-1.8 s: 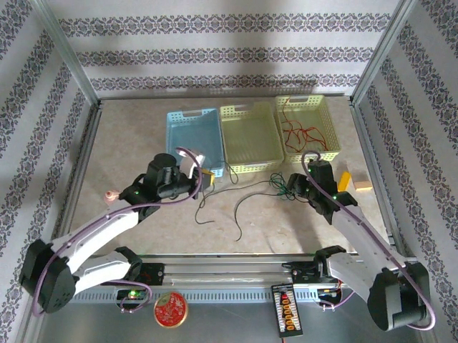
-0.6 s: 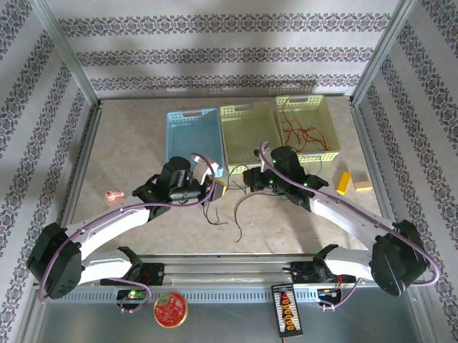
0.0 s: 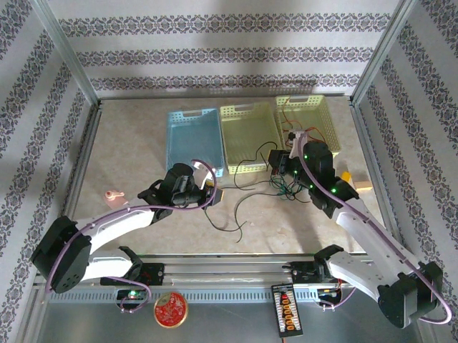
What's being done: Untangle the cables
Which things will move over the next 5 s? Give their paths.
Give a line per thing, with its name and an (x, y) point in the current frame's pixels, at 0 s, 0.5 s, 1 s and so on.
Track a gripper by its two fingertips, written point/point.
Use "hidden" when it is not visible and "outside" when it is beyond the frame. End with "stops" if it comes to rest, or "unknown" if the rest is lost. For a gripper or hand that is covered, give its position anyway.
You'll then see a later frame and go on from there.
short black cable: (255, 165) (256, 128) (249, 142) (242, 146) stops
robot's left gripper: (218, 189)/(223, 192) (212, 189)/(219, 193) (207, 196)/(215, 199) (210, 200)/(215, 202) (212, 200)/(212, 200) (220, 184)/(220, 184) (208, 193)/(221, 202) (203, 189)/(216, 196) (209, 193)/(217, 196) (214, 193)/(214, 193) (220, 183)/(220, 183)
robot's right gripper: (269, 152)/(269, 152) (271, 117)/(271, 117) (264, 131)/(274, 134) (278, 149)/(289, 152) (282, 151)/(292, 155) (263, 165)/(273, 167) (254, 177)/(265, 178) (255, 177)/(266, 177) (256, 176)/(266, 177) (260, 173)/(270, 173) (260, 172)/(271, 173)

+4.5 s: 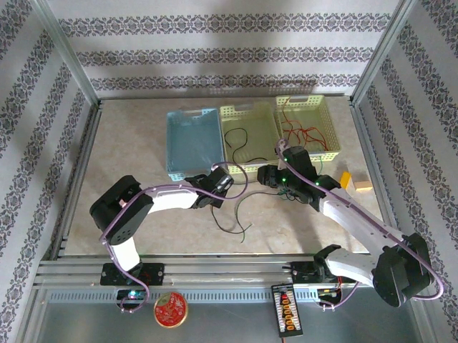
black cable: (241, 200) (244, 198) (246, 197) (248, 195) (249, 194) (250, 193) (261, 180) (257, 173) (257, 175) (259, 173) (264, 163)
black cable: (259, 206) (259, 206) (259, 205) (259, 205) (259, 205) (257, 204) (245, 205) (257, 194) (273, 200) (266, 199) (224, 208)
black cable: (286, 186) (286, 186) (286, 186) (286, 186) (286, 186) (283, 185) (276, 180) (259, 181) (260, 189) (265, 190) (260, 182)
long green cable: (293, 185) (293, 185) (293, 185) (293, 185) (293, 185) (290, 184) (276, 179) (259, 181) (263, 190) (269, 191) (264, 180)
short looped green cable: (288, 189) (287, 189) (287, 189) (287, 189) (287, 189) (284, 187) (274, 182) (259, 184) (263, 192) (267, 192) (261, 183)
small coiled green cable: (285, 190) (285, 190) (284, 190) (284, 190) (284, 190) (282, 188) (272, 181) (257, 183) (261, 191) (266, 191) (259, 183)
robot's left gripper: (214, 193)/(214, 193) (220, 183)/(220, 183) (227, 180)/(227, 180) (229, 180)/(229, 180) (232, 181)/(232, 181) (233, 181)/(233, 181) (218, 174)/(234, 184) (225, 175)/(244, 187) (234, 176)/(251, 189) (246, 184)/(259, 198) (255, 184)/(255, 184)
robot's right gripper: (260, 173)/(270, 173) (260, 172)/(271, 173) (243, 173)/(253, 174) (232, 172)/(241, 175) (230, 171)/(238, 175) (232, 172)/(232, 172) (248, 155)/(248, 155) (253, 152)/(253, 152) (253, 153)/(253, 153) (253, 150)/(253, 150) (258, 143)/(258, 143)

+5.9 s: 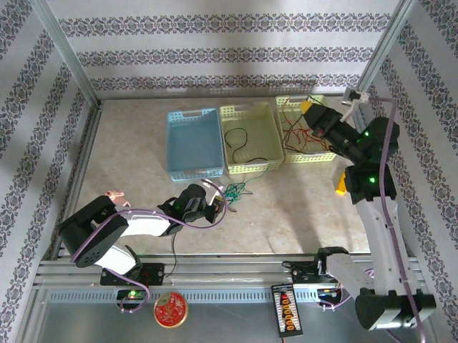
black cable: (297, 129) (273, 114) (247, 137) (243, 136) stops
black cable: (189, 232) (189, 232) (189, 232) (189, 232) (189, 232) (189, 232) (192, 230) (211, 218) (218, 216) (231, 213) (229, 204)
black cable: (233, 194) (230, 191) (230, 191) (230, 191) (230, 191) (230, 191) (234, 189) (255, 184) (260, 183) (269, 181) (276, 180)
long green cable: (238, 188) (236, 186) (235, 185) (235, 185) (234, 186) (234, 186) (237, 186) (252, 184) (255, 182) (263, 179) (270, 182)
short looped green cable: (235, 192) (232, 189) (232, 189) (232, 189) (232, 189) (232, 189) (235, 188) (251, 186) (255, 185) (262, 182) (269, 184)
small coiled green cable: (232, 192) (230, 190) (230, 189) (230, 189) (230, 190) (230, 190) (233, 190) (250, 188) (253, 186) (260, 183) (266, 187)
robot's left gripper: (223, 201)/(223, 202) (222, 199)/(223, 199) (222, 198)/(222, 198) (223, 198)/(223, 198) (224, 198)/(224, 198) (224, 198)/(224, 198) (223, 197)/(225, 199) (220, 197)/(230, 204) (234, 197)/(240, 205) (236, 198)/(236, 198) (224, 182)/(224, 182)
robot's right gripper: (302, 104)/(302, 104) (277, 85)/(277, 85) (242, 117)/(250, 120) (249, 129)/(261, 130) (236, 179)/(247, 178) (235, 177)/(245, 178) (245, 179)/(245, 179) (263, 176)/(263, 176) (270, 171)/(270, 171) (272, 166)/(272, 166) (285, 170)/(285, 170)

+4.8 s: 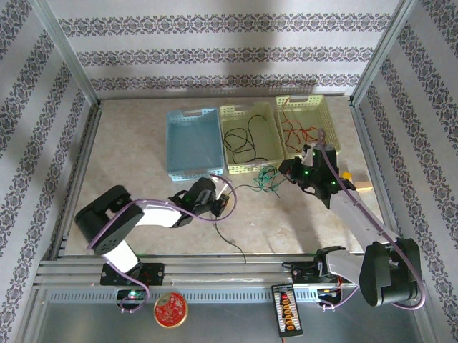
black cable: (233, 216) (222, 187) (230, 127) (239, 127) (245, 140) (242, 143) stops
black cable: (272, 179) (281, 182) (282, 182) (282, 182) (282, 182) (281, 182) (280, 183) (285, 185) (290, 187) (295, 189) (303, 195)
long green cable: (267, 179) (274, 186) (274, 186) (274, 186) (274, 186) (274, 186) (273, 188) (271, 187) (268, 186) (266, 184) (248, 192)
short looped green cable: (266, 182) (272, 189) (273, 189) (273, 189) (273, 189) (273, 189) (272, 190) (271, 190) (270, 189) (268, 189) (278, 189)
small coiled green cable: (264, 183) (268, 192) (268, 193) (268, 193) (268, 193) (268, 193) (267, 194) (252, 190) (237, 186) (222, 182) hidden
robot's left gripper: (227, 196)/(227, 196) (216, 164)/(216, 164) (224, 105)/(224, 105) (240, 91)/(240, 91) (239, 126)/(239, 126) (237, 121)/(254, 127) (261, 167)/(271, 179) (268, 181)/(268, 181) (244, 177)/(244, 177) (223, 181)/(223, 181) (201, 175)/(201, 176)
robot's right gripper: (279, 167)/(279, 167) (289, 175)/(289, 175) (290, 175)/(290, 175) (290, 176)/(290, 176) (289, 176)/(289, 176) (290, 175)/(290, 175) (283, 177)/(283, 177) (283, 176)/(283, 176) (309, 178)/(309, 178) (330, 195)/(330, 196) (344, 202)/(344, 203)

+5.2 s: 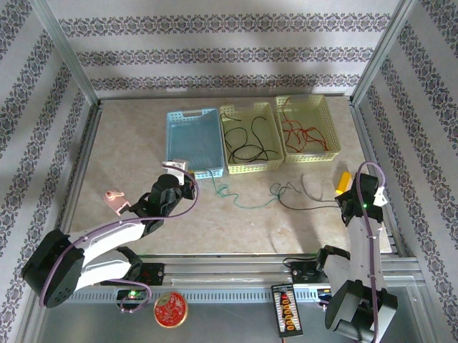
black cable: (306, 197) (303, 186) (307, 168) (306, 204) (306, 204) (308, 197) (313, 178) (313, 160) (290, 145) (268, 131) (257, 124)
long green cable: (241, 194) (241, 194) (241, 186) (239, 193) (240, 195) (240, 193) (240, 189) (242, 188) (256, 200) (269, 212) (274, 217)
short looped green cable: (281, 189) (282, 186) (280, 183) (273, 183) stops
robot's left gripper: (192, 173)/(192, 173) (193, 178)/(193, 178) (196, 178)/(196, 178) (194, 178)/(194, 178) (194, 178)/(194, 178) (194, 178)/(194, 178) (193, 177)/(193, 177) (192, 175)/(192, 175) (190, 176)/(190, 176) (195, 178)/(195, 178) (211, 182)/(218, 185)
robot's right gripper: (350, 205)/(350, 205) (338, 182)/(339, 183) (343, 136)/(344, 138) (337, 121)/(340, 124) (316, 190)/(324, 205) (315, 214)/(320, 229) (319, 219)/(319, 219) (347, 155)/(347, 155) (349, 128)/(349, 128) (292, 106)/(292, 106) (276, 130)/(285, 133)

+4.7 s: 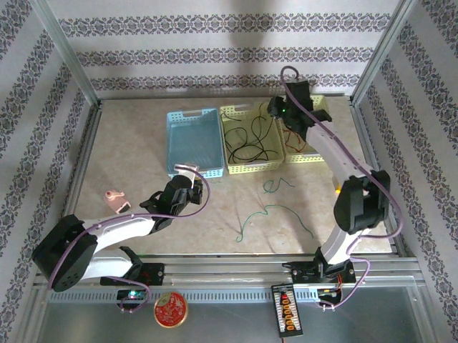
long green cable: (274, 217) (274, 217) (273, 216) (260, 199) (220, 146) (188, 143) (186, 145) stops
robot's left gripper: (198, 180)/(198, 180) (233, 186)/(244, 196) (250, 210)/(255, 219) (246, 204)/(246, 204) (197, 148)/(198, 148) (182, 140)/(182, 140) (181, 148)/(181, 148) (174, 149)/(189, 147) (209, 137)/(229, 143) (233, 162)/(250, 172) (247, 173)/(262, 185)
robot's right gripper: (273, 105)/(279, 108) (286, 137)/(296, 141) (301, 148)/(312, 153) (303, 152)/(313, 157) (300, 152)/(310, 158) (300, 155)/(310, 161) (300, 156)/(309, 161) (290, 166)/(300, 172) (279, 181)/(289, 185) (280, 182)/(281, 182) (277, 178)/(277, 178)

